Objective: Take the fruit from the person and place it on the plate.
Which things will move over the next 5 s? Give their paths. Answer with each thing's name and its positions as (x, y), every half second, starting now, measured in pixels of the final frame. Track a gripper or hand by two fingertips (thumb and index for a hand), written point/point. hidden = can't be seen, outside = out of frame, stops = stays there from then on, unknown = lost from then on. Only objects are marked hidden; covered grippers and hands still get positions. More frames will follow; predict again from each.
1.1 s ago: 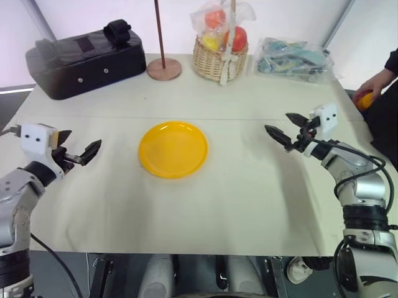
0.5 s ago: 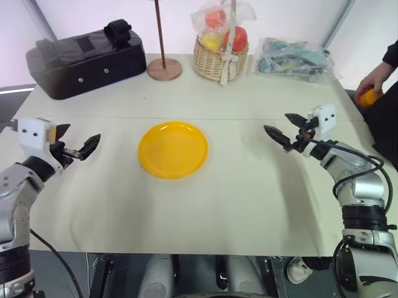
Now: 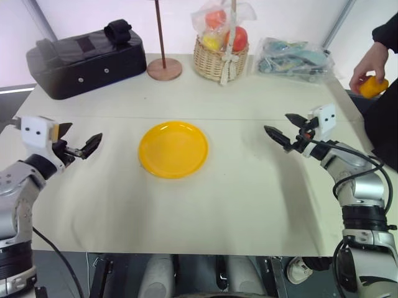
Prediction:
yellow cylindrical toy fruit: (373, 86) (216, 68) (170, 84) (169, 83) (173, 84) (173, 84) (171, 83) (169, 89) (174, 116) (178, 130) (177, 140)
left gripper: (73, 123)/(103, 133) (75, 124)/(104, 134) (77, 121)/(106, 132) (88, 107)/(114, 124) (103, 100)/(125, 121) (133, 81)/(153, 102) (163, 72)/(182, 92) (167, 76)/(188, 92) (170, 109)/(190, 117) (170, 121)/(190, 128) (158, 109)/(179, 123)
right gripper: (285, 114)/(264, 125) (285, 114)/(264, 125) (286, 114)/(265, 126) (283, 115)/(263, 128) (271, 118)/(257, 132) (267, 109)/(254, 127) (267, 114)/(252, 133) (267, 115)/(251, 132) (261, 117)/(247, 135) stops
person's hand: (379, 82)/(353, 89) (220, 55)/(216, 60) (169, 74)/(171, 74) (169, 72)/(171, 74) (172, 74)/(174, 75) (173, 73)/(175, 75) (171, 71)/(174, 74) (174, 71)/(179, 78) (234, 79)/(237, 97) (378, 107)/(381, 108) (373, 110)/(373, 108)

